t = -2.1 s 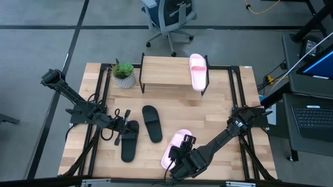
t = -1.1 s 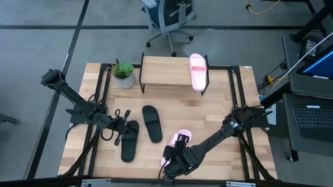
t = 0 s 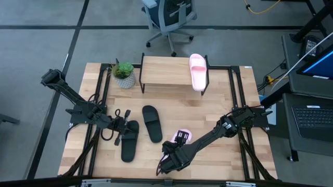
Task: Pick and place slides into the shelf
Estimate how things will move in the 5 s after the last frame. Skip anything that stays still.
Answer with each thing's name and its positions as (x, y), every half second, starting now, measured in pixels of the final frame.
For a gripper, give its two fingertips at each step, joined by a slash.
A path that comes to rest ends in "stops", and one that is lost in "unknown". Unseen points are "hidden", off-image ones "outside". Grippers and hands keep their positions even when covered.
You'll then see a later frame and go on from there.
robot's right gripper: (175, 149)/(178, 141) (177, 148)/(179, 140) (179, 146)/(181, 139) (179, 145)/(180, 141) (180, 143)/(180, 142) (178, 145)/(178, 144) (177, 144)/(177, 143) (176, 140)/(176, 140) (182, 138)/(182, 137) (180, 144)/(181, 140) (176, 149)/(178, 140)

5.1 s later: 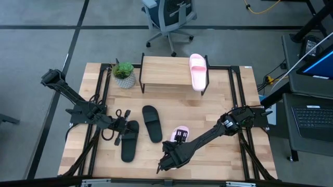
pink slide sandal: (176, 147) (177, 147) (177, 147) (177, 146) (177, 146) (174, 146) (174, 135) (173, 122) (175, 107) (177, 95) (179, 89)
robot's right gripper: (176, 149)/(178, 140) (178, 146)/(180, 139) (178, 144)/(179, 139) (178, 142)/(178, 141) (178, 141)/(178, 141) (175, 138)/(175, 138) (174, 133)/(174, 132) (174, 116)/(174, 115) (176, 94)/(176, 93) (175, 92)/(175, 92) (178, 95)/(178, 95)

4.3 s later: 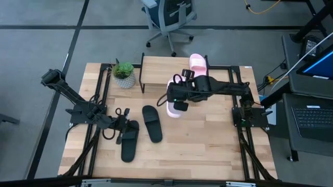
pink slide sandal: (176, 97) (178, 91) (180, 86) (183, 81) (183, 76) (184, 70) stops
robot's right gripper: (178, 88)/(178, 88) (174, 96)/(174, 95) (183, 87)/(183, 86) (184, 73)/(184, 72) (183, 68)/(183, 68) (185, 63)/(185, 62) stops

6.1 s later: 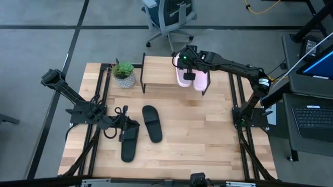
robot's right gripper: (185, 62)/(185, 61) (184, 63)/(184, 63) (184, 64)/(184, 61) (182, 64)/(182, 61) (183, 65)/(183, 62) (182, 67)/(182, 64) (182, 69)/(182, 69) (186, 86)/(186, 85) (188, 108)/(188, 107) (195, 117)/(195, 116) (197, 120)/(197, 119)

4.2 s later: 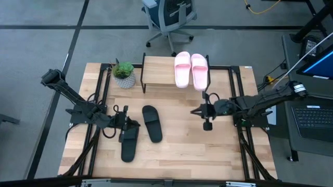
robot's left gripper: (141, 126)/(141, 126) (142, 123)/(142, 123) (144, 122)/(144, 122) (150, 122)/(150, 122) (153, 123)/(153, 123) (153, 120)/(153, 120) (152, 118)/(153, 122) (153, 122)/(154, 127) (153, 121)/(154, 126) (152, 117)/(153, 122) (152, 118)/(153, 123)
robot's right gripper: (190, 113)/(190, 112) (197, 119)/(197, 118) stops

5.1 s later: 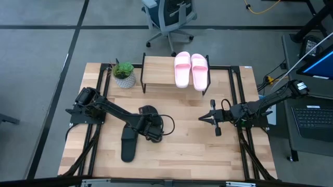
black slide sandal: (152, 124) (152, 124) (152, 124) (152, 124) (152, 124) (152, 123) (153, 122) (155, 118) (157, 109) (159, 100) (159, 88)
robot's left gripper: (152, 118)/(153, 122) (151, 118)/(152, 122) (152, 117)/(153, 120) (152, 117)/(153, 120) (152, 118)/(152, 119) (152, 119)/(152, 119) (152, 119)/(152, 119) (153, 114)/(153, 114) (155, 107)/(155, 107) (159, 96)/(159, 96) (157, 81)/(157, 81)

